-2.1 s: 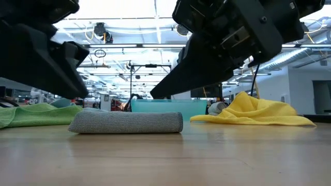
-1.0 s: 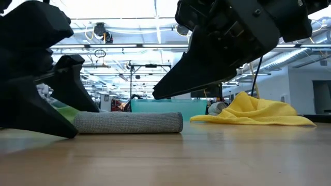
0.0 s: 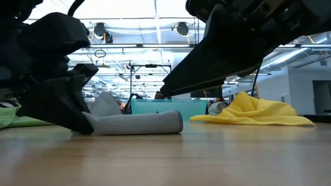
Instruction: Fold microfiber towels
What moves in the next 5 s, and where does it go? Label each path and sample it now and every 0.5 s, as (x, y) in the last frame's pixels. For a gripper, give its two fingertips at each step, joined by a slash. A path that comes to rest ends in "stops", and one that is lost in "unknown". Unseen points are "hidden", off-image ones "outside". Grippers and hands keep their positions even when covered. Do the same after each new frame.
gray microfiber towel: (128, 121) (125, 117) (125, 115) (124, 114) (124, 113) (124, 112) (124, 112) (123, 112) (124, 108) (127, 103) (132, 98)
robot's left gripper: (87, 138)/(86, 139) (92, 114)/(92, 114) (84, 110)/(83, 111) (84, 109)/(84, 109) (88, 105)/(86, 105) (89, 103)/(88, 103) (81, 104)/(80, 104) (81, 104)/(79, 104) (87, 94)/(86, 94) (89, 82)/(88, 82) (88, 77)/(87, 77)
robot's right gripper: (162, 82)/(162, 89) (150, 70)/(155, 75) (155, 76)/(160, 80) (154, 100)/(159, 93) (150, 120)/(154, 112) (150, 110)/(150, 110) (152, 99)/(153, 96) (161, 96)/(163, 91) (145, 66)/(152, 66) (135, 47)/(151, 50) (149, 51)/(162, 58)

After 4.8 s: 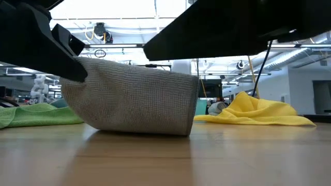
gray microfiber towel: (130, 100) (133, 96) (133, 96) (133, 98) (132, 98) (129, 98) (118, 104) (118, 101) (126, 107) (110, 89) (107, 80)
robot's left gripper: (88, 79)/(87, 78) (90, 73)/(89, 73) (90, 73)/(89, 72) (92, 71)/(91, 71) (82, 83)/(82, 83) (91, 91)/(91, 91) (60, 64)/(57, 62) (71, 93)/(68, 91) (63, 73)/(61, 72) outside (72, 95)/(69, 93)
robot's right gripper: (144, 51)/(158, 55) (156, 51)/(166, 58) (168, 74)/(174, 72) (155, 84)/(160, 84) (153, 79)/(153, 79) (139, 68)/(139, 68) (145, 87)/(145, 89) (142, 88)/(143, 90) (142, 84)/(143, 86) (140, 30)/(140, 34) (146, 104)/(147, 106)

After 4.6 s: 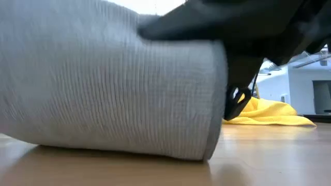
gray microfiber towel: (106, 84) (108, 80) (110, 76) (115, 72) (132, 73) (150, 74) (145, 75) (131, 79) (143, 90) (157, 105) (136, 88)
robot's left gripper: outside (39, 71)/(34, 68) (46, 81)/(44, 80) outside outside (104, 0)/outside (113, 30)/(111, 29) (77, 35)/(75, 33) (93, 58)/(92, 57) (112, 92)/(111, 91) (99, 50)/(97, 49)
robot's right gripper: (139, 46)/(139, 49) (140, 78)/(140, 80) (145, 73)/(145, 76) outside outside (156, 9)/(157, 11) (168, 43)/(168, 44) (159, 41)/(159, 43) (162, 40)/(163, 42) (155, 57)/(156, 59) (150, 51)/(150, 53)

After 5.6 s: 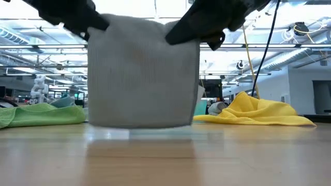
gray microfiber towel: (143, 73) (150, 89) (150, 95) (146, 87) (161, 76) (158, 77) (155, 78) (156, 87) (162, 90) (163, 93) (161, 96)
robot's left gripper: (107, 32)/(107, 32) (91, 33)/(89, 31) (87, 80)/(85, 79) (65, 16)/(60, 12) (126, 26)/(125, 25) (124, 45)/(123, 45) (127, 49)/(127, 49) (129, 67)/(128, 67) (130, 61)/(129, 61) (139, 58)/(139, 58) (142, 79)/(142, 79)
robot's right gripper: (165, 43)/(165, 44) (179, 33)/(179, 35) (182, 81)/(182, 83) (180, 43)/(180, 45) (166, 21)/(166, 22) (176, 44)/(176, 44) (170, 53)/(170, 53) (170, 65)/(170, 65) (182, 62)/(182, 63) (173, 54)/(173, 55) (168, 67)/(168, 68)

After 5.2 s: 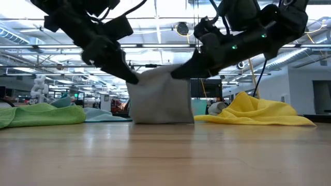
gray microfiber towel: (160, 97) (157, 99) (154, 102) (153, 105) (157, 109) (160, 112) (162, 114) (162, 113) (162, 112) (164, 108) (165, 104)
robot's left gripper: (136, 84)/(136, 84) (131, 81)/(131, 81) (124, 88)/(123, 87) (116, 94)/(116, 93) (117, 94)/(116, 94) (120, 103)/(120, 103) (117, 86)/(112, 84) (133, 94)/(119, 107) (130, 102)/(120, 114) (134, 106)/(130, 112) (133, 95)/(133, 95)
robot's right gripper: (172, 77)/(172, 77) (182, 85)/(182, 86) (178, 105)/(178, 105) (179, 106)/(179, 107) (180, 107)/(180, 108) (185, 115)/(185, 115) (182, 111)/(182, 112) (182, 110)/(182, 111) (181, 109)/(181, 110) (181, 109)/(181, 110) (181, 96)/(181, 100)

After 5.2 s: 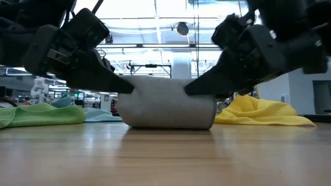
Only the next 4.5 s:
gray microfiber towel: (166, 103) (163, 103) (160, 103) (157, 105) (156, 114) (152, 114) (150, 117) (152, 116) (154, 114) (153, 117)
robot's left gripper: (132, 92)/(131, 92) (131, 93)/(131, 93) (125, 106)/(124, 105) (102, 61)/(101, 59) (116, 104)/(116, 104) (102, 111)/(101, 110) (108, 129)/(107, 128) (115, 131)/(112, 128) (120, 129)/(117, 125) (120, 128)/(119, 125)
robot's right gripper: (184, 88)/(184, 93) (188, 89)/(188, 91) (187, 92)/(187, 93) (194, 67)/(194, 69) (193, 97)/(193, 98) (176, 96)/(176, 97) (178, 110)/(179, 110) (176, 99)/(180, 106) (174, 75)/(178, 78) (162, 95)/(162, 95)

